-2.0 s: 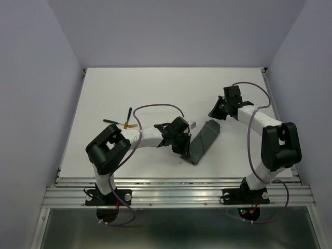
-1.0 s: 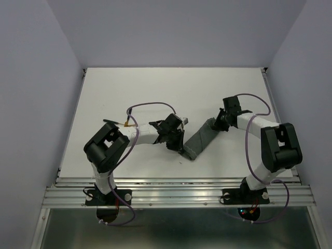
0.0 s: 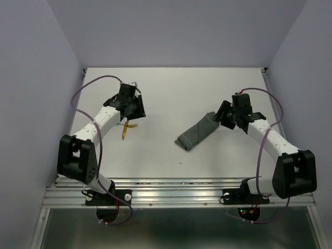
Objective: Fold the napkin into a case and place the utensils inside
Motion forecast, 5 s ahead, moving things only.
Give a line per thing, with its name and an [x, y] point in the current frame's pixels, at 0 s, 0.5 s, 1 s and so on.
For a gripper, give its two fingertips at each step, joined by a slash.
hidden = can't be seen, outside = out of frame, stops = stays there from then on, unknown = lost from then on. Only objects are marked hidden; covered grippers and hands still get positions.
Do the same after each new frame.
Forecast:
gold fork with dark handle: [121, 123] [121, 123] [120, 122] [119, 120] [139, 115] [162, 126] [165, 132] [165, 133] [165, 133] [165, 133] [173, 131]
robot's left gripper: [139, 117]/[146, 115] [113, 122]/[121, 117] [116, 124]/[119, 121] [117, 121]/[117, 120] [152, 110]/[153, 110] [169, 123]/[169, 123] [150, 123]/[159, 121] [156, 123]/[166, 123] [160, 130]/[167, 130] [167, 127]/[167, 127] [172, 122]/[173, 123]
robot's right gripper: [213, 119]/[221, 123] [213, 125]/[221, 129] [214, 132]/[222, 136] [214, 132]/[222, 136] [214, 132]/[223, 136] [215, 132]/[223, 137] [215, 134]/[223, 138] [215, 134]/[223, 138] [215, 136]/[223, 140] [214, 134]/[223, 138] [219, 119]/[224, 122]

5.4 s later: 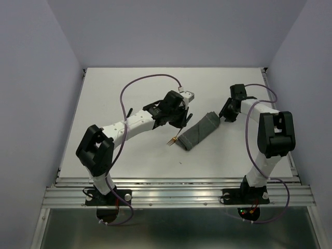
folded gray napkin: [198, 131] [197, 132] [196, 133] [194, 134] [191, 135] [189, 136] stops
gold fork with dark handle: [181, 130] [181, 134] [182, 138] [183, 141] [186, 139] stops
robot's left gripper: [184, 124]/[185, 124] [188, 132]/[188, 132] [185, 136]/[186, 137] [187, 138]/[187, 139] [188, 137]/[189, 137] [191, 134]/[191, 134] [186, 133]/[191, 136] [182, 132]/[187, 135] [177, 135]/[182, 138] [180, 140]/[183, 142] [181, 142]/[181, 142]
robot's right gripper: [221, 117]/[225, 120] [213, 118]/[217, 120] [211, 118]/[215, 120] [210, 118]/[214, 120] [207, 119]/[211, 122] [206, 122]/[210, 124] stops

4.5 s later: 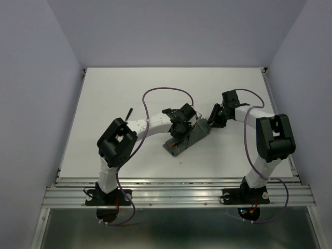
gold fork with dark handle: [187, 137] [187, 136] [186, 134] [185, 132] [184, 131] [184, 130] [184, 130] [186, 136] stops
robot's left gripper: [180, 140]/[183, 142] [181, 142]/[181, 142] [181, 140]/[181, 140] [179, 135]/[180, 136] [173, 130]/[178, 134] [164, 116]/[169, 119] [165, 124]/[167, 125] [167, 141]/[169, 141] [167, 134]/[170, 135] [179, 141]/[183, 142] [180, 143]/[183, 144]
robot's right gripper: [206, 124]/[210, 126] [206, 124]/[210, 126] [204, 124]/[208, 126] [203, 124]/[208, 126] [211, 125]/[217, 128] [214, 128]/[220, 131] [204, 146]/[207, 147] [200, 137]/[202, 138] [202, 130]/[205, 131] [207, 136]/[211, 138] [208, 136]/[212, 138]

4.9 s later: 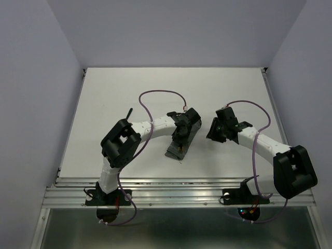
robot's left gripper: [180, 143]/[184, 144] [182, 142]/[182, 142] [181, 140]/[181, 140] [179, 140]/[179, 140] [178, 138]/[178, 138] [172, 134]/[178, 138] [158, 125]/[164, 126] [160, 135]/[165, 135] [166, 145]/[167, 145] [170, 152]/[170, 152] [180, 135]/[183, 136]
robot's right gripper: [208, 136]/[212, 138] [208, 136]/[212, 138] [208, 136]/[212, 138] [207, 137]/[212, 138] [207, 137]/[211, 139] [200, 141]/[206, 144] [182, 147]/[187, 150] [177, 149]/[179, 150] [181, 149]/[183, 150] [190, 148]/[196, 149] [195, 143]/[203, 146]

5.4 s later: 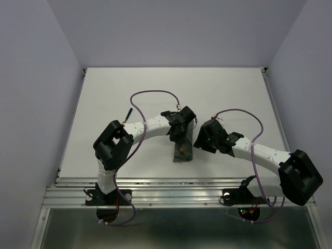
gold knife with dark handle: [124, 123] [124, 123] [124, 123] [124, 123] [124, 123] [124, 123] [124, 123] [124, 123] [125, 123] [132, 123] [152, 127]
robot's left gripper: [179, 142]/[183, 143] [180, 144]/[182, 144] [181, 144]/[182, 145] [181, 144]/[181, 144] [179, 144]/[181, 144] [176, 142]/[180, 143] [145, 120]/[155, 120] [118, 119]/[128, 117] [124, 119]/[131, 118] [129, 118]/[131, 118] [157, 120]/[158, 120]
robot's right gripper: [195, 145]/[203, 147] [192, 148]/[198, 150] [192, 151]/[194, 152] [192, 151]/[193, 151] [192, 151]/[193, 151] [191, 150]/[196, 151] [193, 140]/[204, 143] [193, 141]/[206, 145] [194, 140]/[206, 144] [193, 140]/[206, 144] [195, 136]/[207, 140]

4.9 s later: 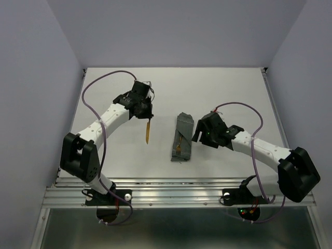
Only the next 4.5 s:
gold knife with dark handle: [148, 123] [167, 139] [177, 149] [175, 147] [169, 142] [168, 144] [174, 147] [178, 151] [179, 154] [181, 152]
robot's left gripper: [149, 117]/[151, 117] [176, 137]/[177, 137] [180, 146]/[182, 146] [178, 143]/[179, 143] [170, 134]/[171, 134] [169, 137]/[170, 137] [176, 142]/[177, 142] [181, 146]/[182, 146] [181, 149]/[182, 149] [184, 147]/[185, 147]
robot's right gripper: [193, 139]/[205, 143] [202, 125]/[213, 130] [193, 112]/[196, 114] [193, 108]/[193, 108] [181, 115]/[181, 115] [181, 116]/[181, 116] [192, 98]/[194, 99] [200, 109]/[202, 110] stops

